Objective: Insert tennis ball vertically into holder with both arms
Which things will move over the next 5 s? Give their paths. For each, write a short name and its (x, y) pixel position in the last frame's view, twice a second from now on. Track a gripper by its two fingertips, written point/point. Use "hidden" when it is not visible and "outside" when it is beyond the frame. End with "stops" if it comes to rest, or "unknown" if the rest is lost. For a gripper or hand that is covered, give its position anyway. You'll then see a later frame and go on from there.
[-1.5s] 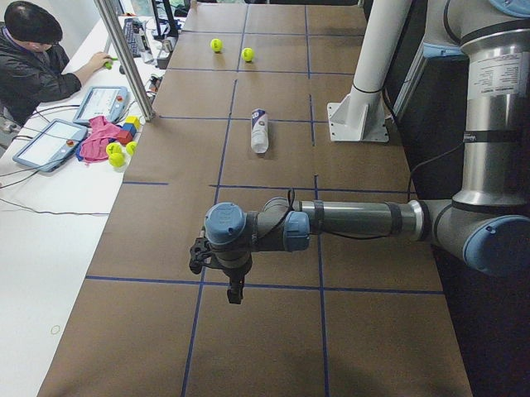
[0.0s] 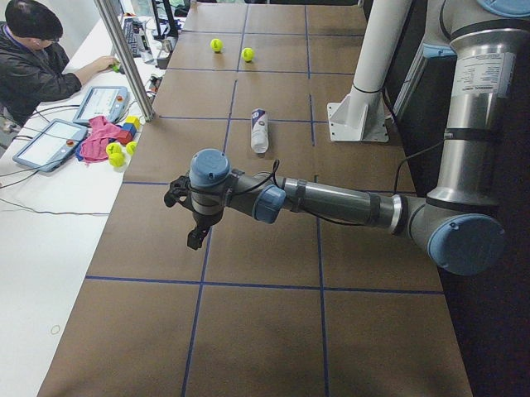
robot's left gripper: (199, 245)/(215, 221) (196, 188)/(217, 174) (211, 132)/(232, 122) (233, 104)/(253, 98) (249, 99)/(268, 97) (251, 106)/(270, 108) (252, 110)/(270, 112) (251, 115)/(269, 116) (249, 122)/(267, 123) stops

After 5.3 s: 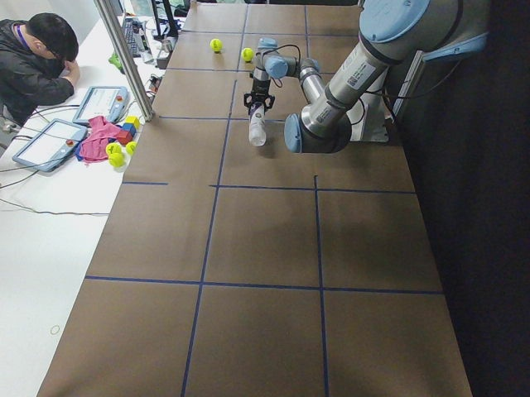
clear tennis ball can: (258, 124) (255, 109) (252, 94) (249, 79) (248, 86) (248, 93) (247, 96) (247, 100) stops
robot's left gripper: (251, 116)/(262, 117) (245, 87)/(257, 87) (237, 61)/(249, 59) (237, 58)/(250, 56) (239, 63)/(251, 61) (242, 81)/(255, 78) (240, 87)/(254, 83) (237, 88)/(253, 84) (237, 88)/(253, 84) stops
robot's right gripper: (276, 2)/outside (276, 2)/outside (276, 2)/outside (275, 1)/outside (276, 1)/outside (276, 1)/outside (276, 1)/outside (275, 1)/outside (273, 2)/outside (264, 12)/(260, 6) (258, 29)/(254, 23)

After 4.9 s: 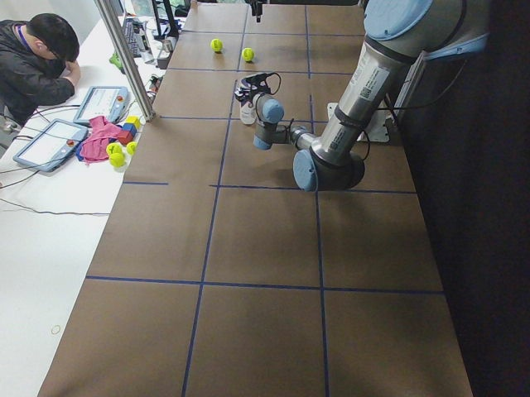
yellow tennis ball: (248, 55) (248, 55) (248, 55) (247, 54) (246, 53) (246, 53) (251, 55) (255, 58) (252, 65) (251, 84) (249, 105)
robot's right gripper: (259, 26)/(255, 20) (250, 46)/(246, 39) (250, 57)/(246, 49) (252, 62)/(248, 55) (250, 64)/(246, 58) (247, 59)/(245, 54) (250, 57)/(250, 52) (255, 65)/(256, 60) (251, 73)/(254, 67) (248, 80)/(250, 73) (248, 82)/(252, 74)

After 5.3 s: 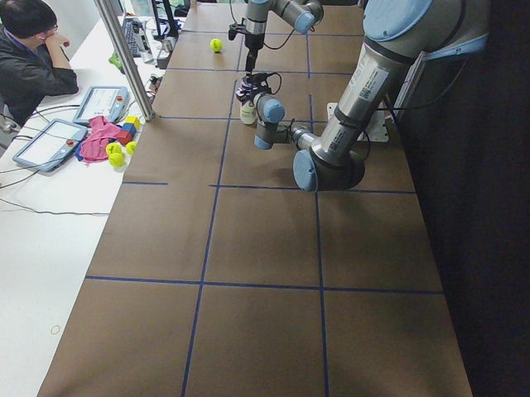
robot's right gripper: (249, 81)/(252, 73) (248, 80)/(251, 70) (239, 68)/(240, 58) (232, 52)/(230, 43) (230, 41)/(227, 32) (225, 43)/(220, 34) (224, 44)/(219, 35) (223, 48)/(217, 39) (222, 51)/(216, 41) (221, 51)/(216, 44) (216, 49)/(212, 43)

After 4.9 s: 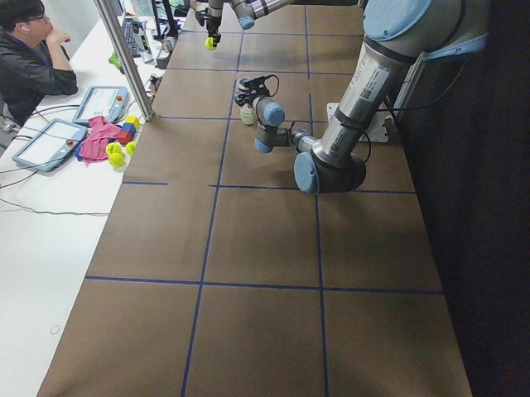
yellow tennis ball: (211, 43) (217, 40) (224, 42) (237, 56) (240, 64) (243, 71) (246, 95) (248, 106) (248, 106) (248, 106) hidden
robot's left gripper: (239, 95)/(254, 89) (239, 95)/(254, 89) (239, 95)/(254, 89) (239, 95)/(254, 89) (239, 94)/(254, 89) (239, 94)/(254, 89) (239, 95)/(254, 89) (239, 94)/(254, 89) (239, 89)/(256, 83) (234, 77)/(253, 71) (218, 75)/(236, 68)
robot's right gripper: (217, 50)/(213, 43) (215, 44)/(213, 38) (226, 46)/(226, 40) (237, 60)/(239, 54) (241, 73)/(244, 67) (243, 77)/(247, 70) (244, 76)/(249, 66) (246, 75)/(250, 65) (251, 68)/(252, 58) (247, 56)/(246, 46) (245, 40)/(242, 30)

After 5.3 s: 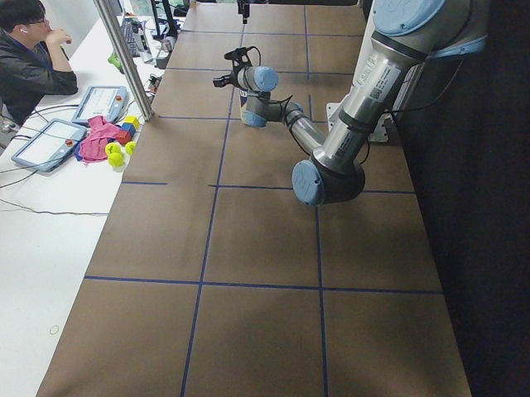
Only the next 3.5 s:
robot's left gripper: (216, 82)/(234, 75) (216, 100)/(233, 93) (203, 129)/(218, 119) (201, 165)/(214, 149) (209, 213)/(220, 190) (237, 254)/(242, 228) (249, 273)/(253, 245) (253, 277)/(256, 248)
robot's right gripper: (247, 28)/(242, 19) (255, 8)/(249, 0) outside outside outside (271, 1)/outside stops

